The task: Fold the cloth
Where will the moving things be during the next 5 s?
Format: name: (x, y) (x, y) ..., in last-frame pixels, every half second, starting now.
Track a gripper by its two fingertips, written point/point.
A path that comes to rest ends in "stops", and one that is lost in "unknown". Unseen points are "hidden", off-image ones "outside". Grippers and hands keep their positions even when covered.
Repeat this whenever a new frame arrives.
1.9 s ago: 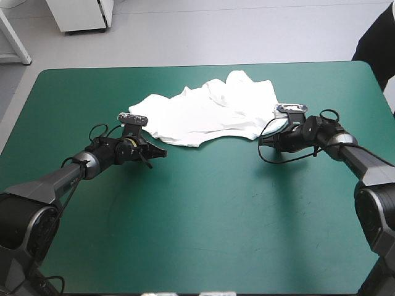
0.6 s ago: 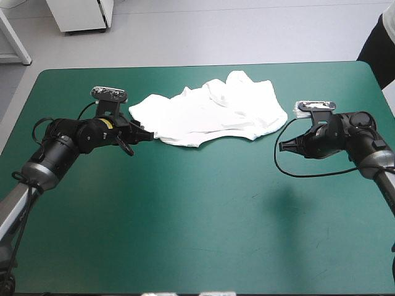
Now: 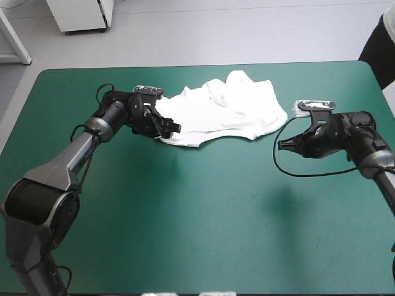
white t-shirt: (213, 112) (214, 111) (214, 111) (214, 110) (214, 111) (213, 111) (215, 109) (219, 104) (210, 88) (191, 96) (209, 143)
left gripper: (152, 128)/(169, 132) (159, 131)/(164, 133) (161, 130)/(164, 131) (162, 130)/(165, 130) (162, 130)/(165, 130) (162, 130)/(164, 131) (156, 117)/(158, 118) (139, 83)/(142, 84) (95, 31)/(99, 34) (38, 8)/(43, 9) (114, 55)/(117, 56)
right gripper: (294, 142)/(312, 144) (292, 142)/(310, 144) (282, 134)/(299, 136) (273, 128)/(289, 129) (271, 128)/(282, 129) (270, 129)/(276, 130) (274, 118)/(277, 119) (289, 88)/(292, 89) (320, 53)/(324, 54) (357, 20)/(361, 18) (301, 52)/(304, 51)

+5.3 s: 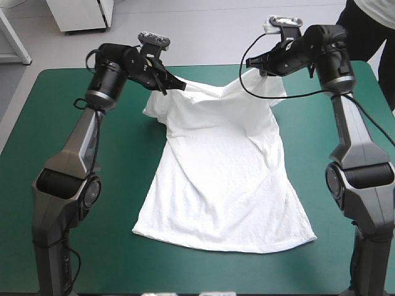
left gripper: (165, 87)/(168, 88) (157, 85)/(165, 87) (149, 83)/(163, 85) (126, 82)/(147, 84) (122, 135)/(143, 136) (125, 196)/(145, 197) (134, 208)/(147, 209) (143, 217)/(149, 218) stops
right gripper: (262, 73)/(265, 74) (266, 72)/(274, 73) (270, 71)/(284, 72) (286, 71)/(306, 72) (306, 127)/(327, 128) (323, 191)/(346, 193) (323, 194)/(347, 197) (323, 194)/(347, 197) (314, 206)/(336, 209) (308, 222)/(327, 226) (307, 230)/(318, 232)

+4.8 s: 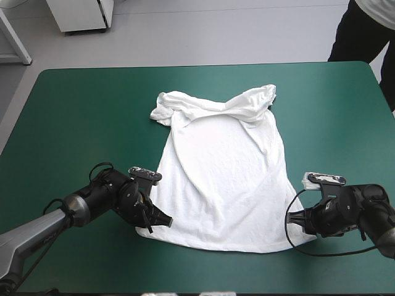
white t-shirt: (222, 177) (221, 175) (220, 167) (224, 136) (228, 105) (232, 88) (231, 84) (213, 50) (206, 32) (206, 67) (211, 94)
left gripper: (146, 218)/(149, 218) (147, 217)/(149, 217) (152, 198)/(155, 199) outside outside outside outside outside outside (141, 26)/(144, 27) (152, 89)/(155, 91)
right gripper: (305, 230)/(323, 234) (308, 229)/(312, 230) (299, 198)/(302, 199) outside outside outside outside outside outside (279, 41)/(282, 41) (282, 101)/(284, 101)

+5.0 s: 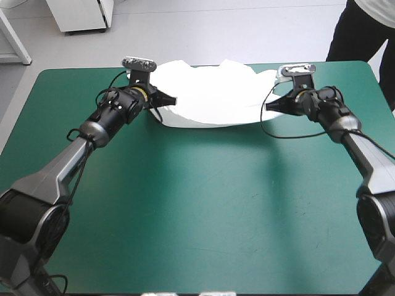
white t-shirt: (211, 94) (208, 137) (209, 162) stops
left gripper: (152, 91)/(155, 92) (140, 181)/(142, 182) (129, 224)/(132, 225) (114, 199)/(133, 201) (115, 140)/(134, 143) (131, 138)/(148, 143) (136, 145)/(147, 148) (141, 146)/(144, 147) (141, 146)/(144, 147) (141, 146)/(144, 147) (142, 143)/(145, 144)
right gripper: (282, 102)/(285, 102) (295, 177)/(297, 178) (304, 221)/(307, 222) (299, 197)/(319, 199) (297, 141)/(318, 143) (295, 130)/(317, 132) (295, 130)/(316, 132) (288, 129)/(308, 130) (269, 130)/(288, 130) (267, 136)/(279, 136) (270, 135)/(274, 135)

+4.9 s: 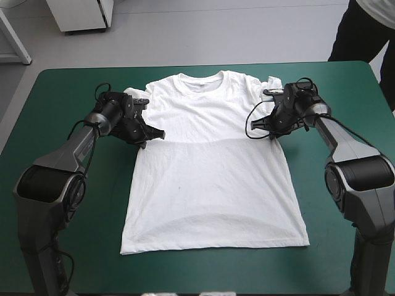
white t-shirt: (210, 165) (209, 161) (212, 142) (211, 114) (208, 80) (209, 69) (212, 90) (214, 113) (217, 141) (219, 153) (220, 155)
left gripper: (141, 146)/(144, 147) (142, 126)/(146, 128) (127, 91)/(130, 92) (109, 57)/(112, 59) (117, 16)/(120, 18) (131, 18)/(134, 20) (142, 62)/(145, 64) (147, 111)/(149, 113) (144, 167)/(147, 168) (142, 181)/(146, 183) (125, 161)/(135, 162)
right gripper: (270, 138)/(273, 138) (272, 125)/(275, 125) (292, 91)/(295, 91) (312, 65)/(315, 67) (304, 25)/(307, 26) (291, 30)/(294, 31) (284, 74)/(287, 75) (284, 122)/(286, 123) (292, 166)/(295, 166) (295, 181)/(298, 181) (296, 163)/(307, 164)

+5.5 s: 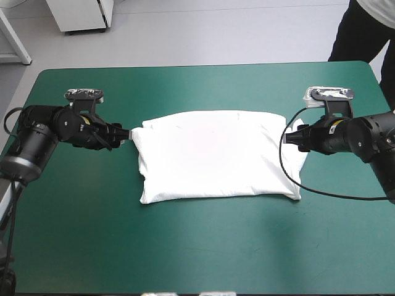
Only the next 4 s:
left gripper: (104, 134)/(123, 135) (120, 126)/(139, 130) (128, 126)/(139, 128) (138, 126)/(141, 127) (179, 129)/(182, 131) (185, 135)/(197, 138) (159, 126)/(176, 130) (147, 135)/(165, 139) (137, 146)/(155, 150)
right gripper: (297, 138)/(317, 140) (298, 140)/(318, 142) (300, 144)/(320, 146) (303, 147)/(322, 149) (304, 149)/(323, 150) (306, 148)/(326, 150) (331, 139)/(350, 144) (319, 138)/(336, 142) (303, 137)/(320, 140)

